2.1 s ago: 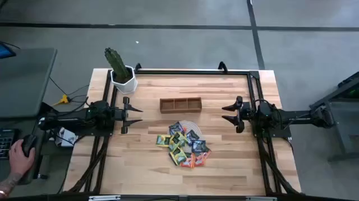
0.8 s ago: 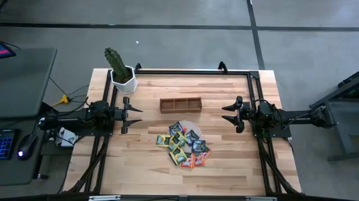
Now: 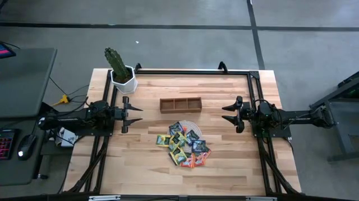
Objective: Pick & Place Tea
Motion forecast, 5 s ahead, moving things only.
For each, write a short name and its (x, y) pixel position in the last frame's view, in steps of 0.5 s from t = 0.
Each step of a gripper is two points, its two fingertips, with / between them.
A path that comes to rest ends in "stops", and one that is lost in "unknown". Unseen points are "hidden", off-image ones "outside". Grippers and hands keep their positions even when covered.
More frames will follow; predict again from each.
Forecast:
robot's left gripper: (143, 112)/(143, 120) (143, 109)/(143, 116) (142, 103)/(143, 110) (141, 102)/(143, 108) (141, 102)/(143, 109) stops
robot's right gripper: (221, 116)/(221, 109) (221, 116)/(221, 109) (221, 116)/(221, 109) (222, 117)/(222, 110) (224, 111)/(223, 104) (222, 107)/(220, 99) (205, 110)/(205, 106) (190, 128)/(193, 128) (180, 138)/(184, 137) (176, 141)/(182, 139) (176, 140)/(182, 139)

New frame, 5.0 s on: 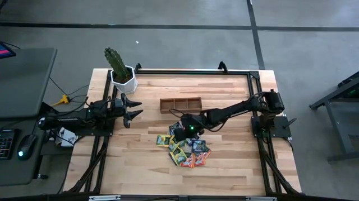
robot's left gripper: (142, 104)/(143, 111) (142, 104)/(143, 111) (142, 105)/(143, 111) (144, 111)/(144, 118) (145, 125)/(143, 130) (149, 131)/(146, 138) (161, 143)/(159, 150) (168, 148)/(166, 155) (166, 146)/(165, 153) stops
robot's right gripper: (176, 140)/(182, 139) (177, 140)/(182, 139) (176, 143)/(181, 141) (175, 143)/(181, 141) (175, 141)/(180, 139) (173, 143)/(177, 140) (172, 146)/(175, 141) (177, 155)/(181, 150) (173, 154)/(176, 149) (171, 147)/(175, 144) (170, 150)/(174, 147)

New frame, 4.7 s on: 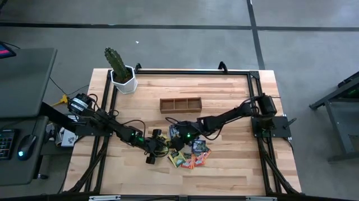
robot's right gripper: (171, 148)/(175, 145) (170, 152)/(174, 149) (169, 150)/(173, 146) (169, 151)/(172, 147) (170, 155)/(169, 149) (169, 151)/(168, 143) (173, 149)/(171, 141) (173, 147)/(170, 140) (172, 148)/(170, 140) (172, 150)/(169, 142) (171, 146)/(169, 138)

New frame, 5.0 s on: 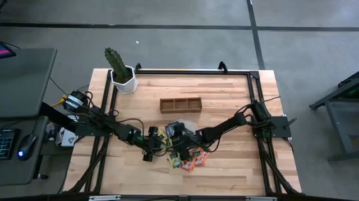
yellow-green tea bag: (171, 142) (171, 143) (171, 143) (174, 142) (175, 141) (176, 140) (175, 134) (175, 131) (175, 130) (174, 127) (171, 115)
yellow-green tea bag: (175, 156) (175, 156) (174, 155) (175, 151) (176, 150) (176, 149) (177, 144) (177, 141) stops
robot's left gripper: (162, 143)/(161, 150) (163, 146)/(162, 153) (164, 144)/(163, 151) (171, 144)/(170, 152) (173, 139)/(172, 146) (172, 139)/(172, 146) (172, 139)/(172, 146) (173, 139)/(173, 146) (177, 136)/(176, 142) (177, 140)/(177, 140) (177, 131)/(177, 131)
robot's right gripper: (171, 146)/(169, 138) (173, 145)/(174, 137) (177, 147)/(179, 140) (181, 144)/(182, 136) (183, 145)/(184, 137) (183, 144)/(184, 141) (182, 144)/(182, 144) (180, 137)/(180, 137) (180, 137)/(180, 137) (179, 136)/(179, 136) (190, 123)/(191, 122)

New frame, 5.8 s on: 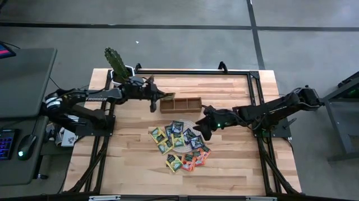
robot's left gripper: (168, 94)/(168, 94) (165, 95)/(165, 95) (167, 97)/(167, 97) (167, 97)/(167, 97) (166, 96)/(167, 99) (170, 92)/(170, 97) (170, 116)/(168, 120) (169, 127)/(166, 132) (169, 135)/(167, 139) (169, 135)/(168, 140) (170, 137)/(169, 141)
robot's right gripper: (193, 128)/(195, 124) (192, 126)/(195, 122) (192, 125)/(194, 121) (192, 125)/(194, 121) (192, 125)/(194, 121) (191, 125)/(194, 121) (186, 130)/(188, 126) (180, 137)/(180, 137) (179, 140)/(179, 140) (180, 142)/(180, 142) (180, 143)/(180, 143)

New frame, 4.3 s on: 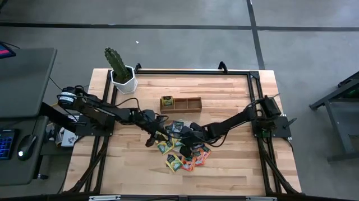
yellow-green tea bag: (178, 140) (178, 140) (177, 141) (177, 141) (177, 141) (177, 141) (176, 141) (176, 141) (176, 142) (176, 137) (168, 115)
robot's left gripper: (169, 136)/(167, 141) (169, 135)/(168, 139) (171, 137)/(170, 142) (170, 136)/(170, 139) (171, 136)/(172, 139) (173, 135)/(174, 138) (173, 138)/(175, 141) (174, 140)/(174, 140) (174, 140)/(174, 140) (174, 135)/(174, 135) (167, 114)/(167, 114)

